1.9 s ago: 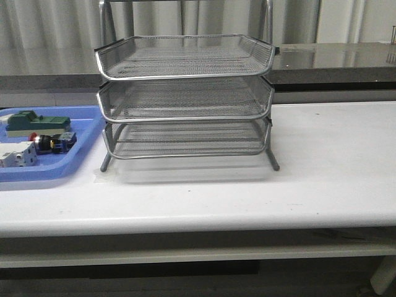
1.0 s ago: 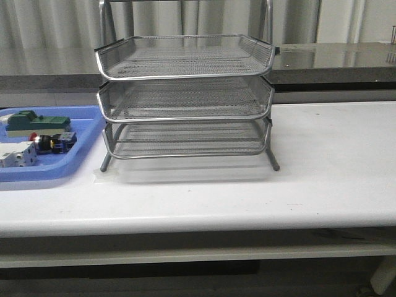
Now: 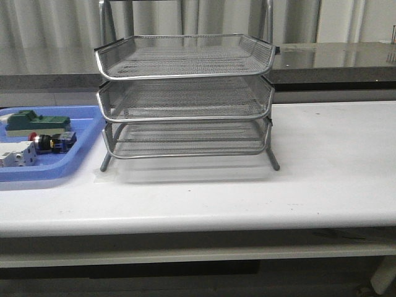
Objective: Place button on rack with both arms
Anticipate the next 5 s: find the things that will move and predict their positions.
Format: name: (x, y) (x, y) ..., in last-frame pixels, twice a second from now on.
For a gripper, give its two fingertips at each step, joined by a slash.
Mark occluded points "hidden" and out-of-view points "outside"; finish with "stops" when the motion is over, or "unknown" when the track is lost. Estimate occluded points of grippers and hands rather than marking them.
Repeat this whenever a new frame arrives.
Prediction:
silver wire mesh tray: (185, 99) (185, 99) (185, 99) (185, 99) (185, 99) (185, 99) (184, 98) (183, 104) (183, 113) (183, 123) (183, 124)
robot's right gripper: outside outside (334, 92)/(356, 107) (296, 95)/(319, 112) (256, 91)/(274, 108) (236, 106)/(251, 123) (237, 108)/(247, 120) (239, 125)/(248, 137) (253, 146)/(264, 159) (265, 163)/(277, 178) (266, 159)/(298, 188)

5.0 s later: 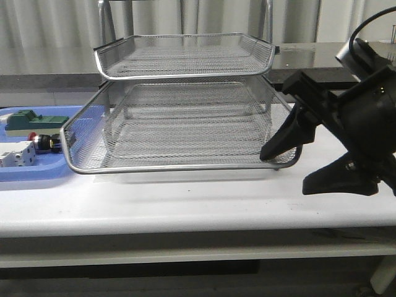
robot's right gripper: (266, 159)/(298, 188) (276, 129)/(311, 157) (334, 109)/(378, 129) outside outside outside stops

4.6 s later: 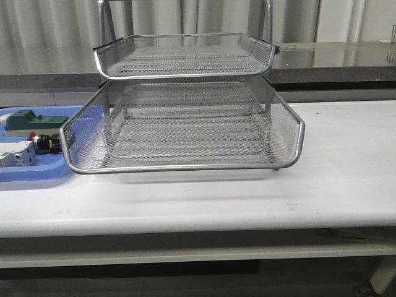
robot's left gripper: outside outside outside outside outside/(17, 75) (37, 93)/(46, 110) (52, 116)/(60, 132) (55, 128)/(62, 143) (48, 133)/(55, 148) (53, 139)/(60, 154) (56, 142)/(59, 150)

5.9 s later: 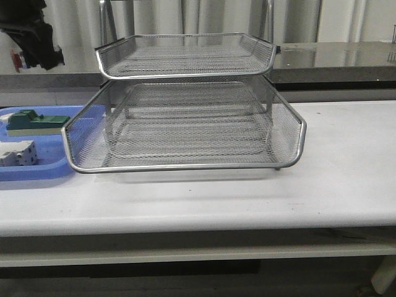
red-capped push button switch: (38, 59) (13, 20) (47, 17) (133, 67) (153, 96) (166, 125) (166, 131) stops
robot's left gripper: (41, 59)/(49, 65) outside/(9, 22) (51, 16)/(58, 20) (154, 76)/(162, 83) (175, 116)/(182, 125) (175, 113)/(187, 127) (174, 96)/(187, 108) (124, 27)/(141, 33) outside outside outside

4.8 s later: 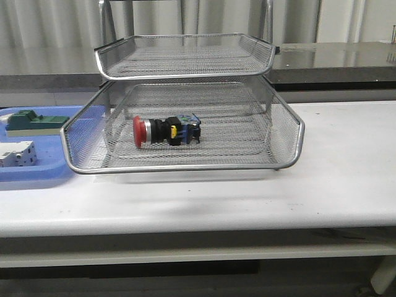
red-capped push button switch: (166, 131) (166, 131) (166, 131) (166, 131) (166, 131) (166, 131) (166, 131) (166, 131) (166, 131) (168, 129) (172, 115)
silver wire mesh tray: (183, 124) (183, 124) (183, 124) (183, 124) (183, 124) (183, 124) (183, 124) (183, 124) (183, 124) (183, 122) (185, 112)
robot's right gripper: outside outside outside outside outside outside outside (282, 181)/(282, 181) (215, 225)/(215, 225) (210, 213)/(210, 213) (215, 171)/(215, 171)

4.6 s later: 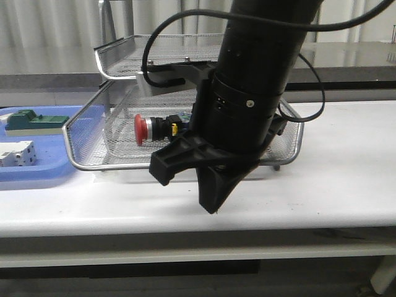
red-capped push button switch: (168, 128) (173, 112) (176, 101) (177, 97) stops
silver wire mesh tray: (183, 122) (185, 110) (185, 101) (186, 98) stops
robot's right gripper: (208, 207)/(208, 207) (218, 168)/(218, 168) (222, 130)/(222, 130) (232, 126)/(232, 126) (284, 63)/(284, 63) outside outside outside outside outside outside

